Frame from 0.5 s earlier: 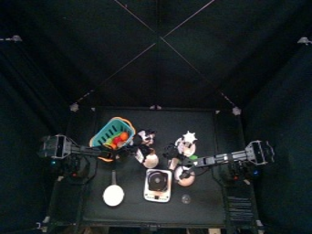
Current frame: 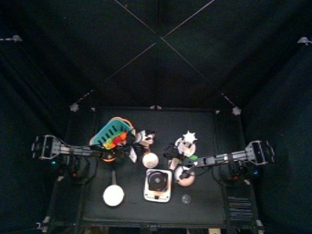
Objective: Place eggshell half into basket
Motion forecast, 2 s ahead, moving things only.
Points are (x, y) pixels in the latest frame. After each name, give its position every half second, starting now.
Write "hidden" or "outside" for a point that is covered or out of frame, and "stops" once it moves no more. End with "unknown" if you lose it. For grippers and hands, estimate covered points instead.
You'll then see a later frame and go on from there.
brown eggshell half: (146, 149) (122, 142) (120, 139) (118, 136) (116, 133)
robot's left gripper: (145, 149) (122, 141) (116, 138) (115, 136) (114, 135)

